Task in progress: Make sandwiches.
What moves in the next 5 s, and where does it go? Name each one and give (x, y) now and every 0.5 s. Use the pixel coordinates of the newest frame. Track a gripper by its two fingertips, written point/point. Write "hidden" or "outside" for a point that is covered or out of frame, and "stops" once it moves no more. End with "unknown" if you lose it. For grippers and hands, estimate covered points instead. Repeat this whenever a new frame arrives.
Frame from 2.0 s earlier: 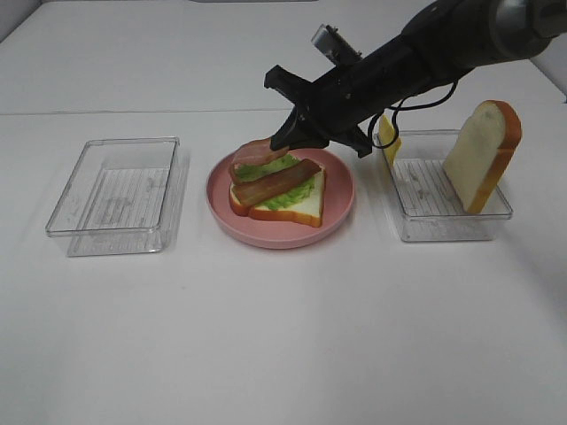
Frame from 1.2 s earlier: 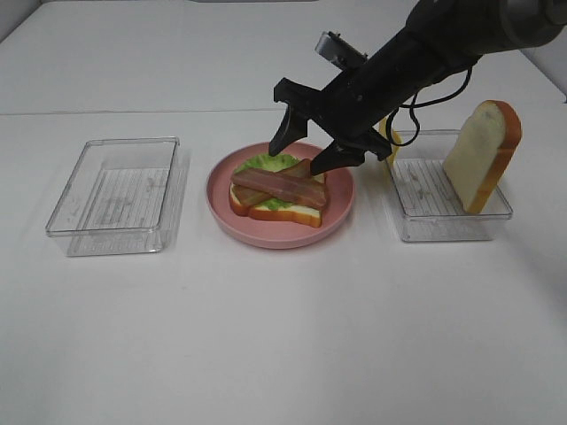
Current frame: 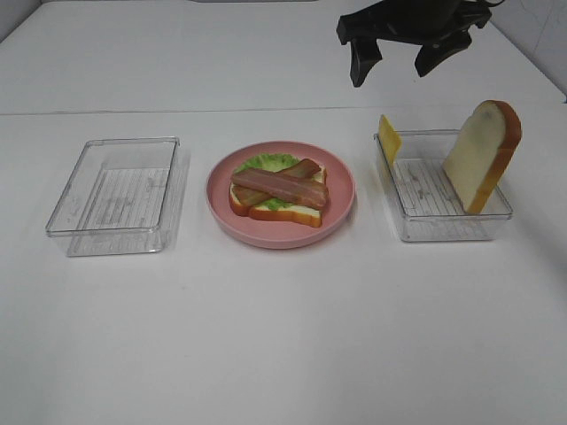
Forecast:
yellow cheese slice: (389, 143) (389, 143) (389, 143) (388, 143) (388, 143) (353, 143) (307, 141) (260, 140) (261, 157) (267, 172) (284, 178)
black robot gripper: (356, 86)/(421, 75) (358, 125)/(410, 115) (362, 140)/(406, 128) (370, 145)/(398, 139) (380, 148)/(389, 146) (349, 140)/(353, 140) (303, 129)/(307, 132) (257, 119)/(261, 125) (267, 143)/(271, 147) (280, 165)/(286, 169) (289, 153)/(321, 161)

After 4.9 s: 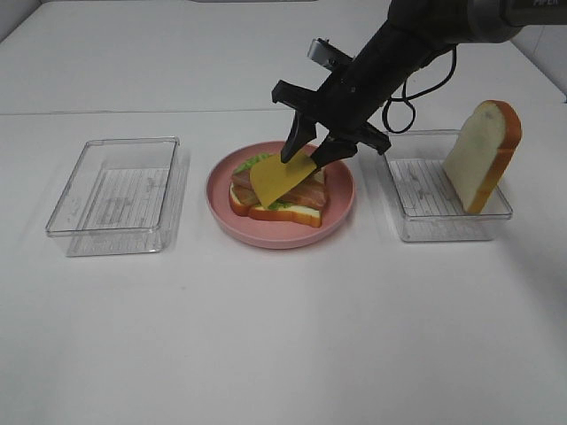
white bread slice: (482, 156) (482, 156) (482, 156) (482, 156) (482, 156) (481, 156) (480, 157) (481, 156) (481, 157) (451, 167) (430, 174)
black robot gripper: (283, 162)/(311, 170) (303, 128)/(347, 135) (350, 89)/(406, 87) (436, 85)/(497, 66) (484, 84)/(547, 87) (478, 106)/(530, 110) (473, 125)/(516, 129) (473, 122)/(520, 127) (469, 120)/(527, 125) (448, 117)/(503, 125) (424, 122)/(478, 128)

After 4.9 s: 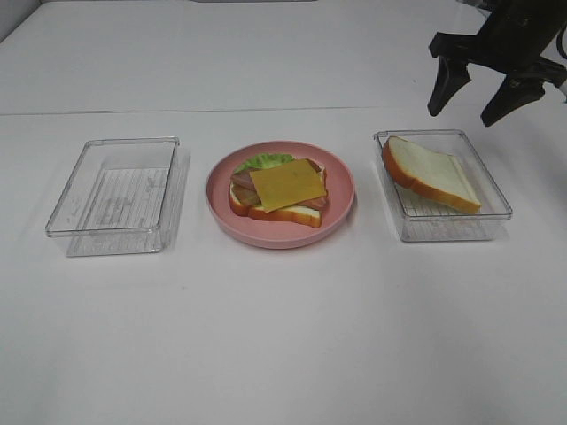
white bread slice: (430, 174) (430, 174) (430, 174) (432, 175) (441, 174) (438, 148) (406, 108) (347, 105) (287, 102) (248, 114) (249, 155)
black robot gripper: (432, 115)/(486, 125) (400, 140)/(454, 137) (368, 166)/(423, 149) (381, 174)/(425, 159) (401, 164)/(418, 157) (406, 130)/(423, 124) (381, 85)/(399, 82) (338, 72)/(352, 79) (295, 60)/(306, 75) (266, 66)/(275, 87) (265, 110)/(274, 129)

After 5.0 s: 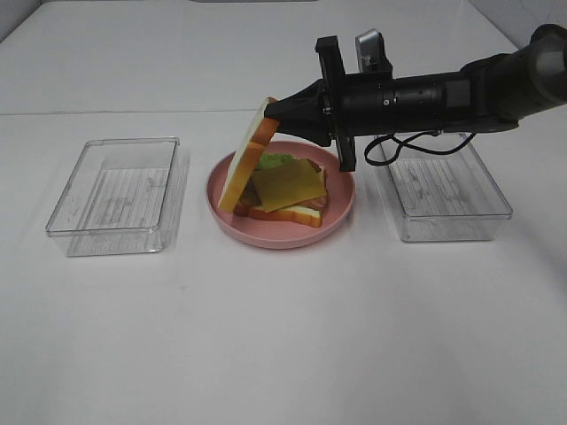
white bread slice: (249, 155) (252, 152) (255, 150) (261, 155) (273, 163) (283, 170) (293, 178) stops
black robot gripper: (265, 110)/(274, 129) (267, 111)/(276, 129) (269, 106)/(278, 128) (269, 102)/(285, 133) (279, 103)/(316, 142) (333, 93)/(378, 115) (386, 82)/(441, 88) (502, 114)/(547, 107) outside outside outside

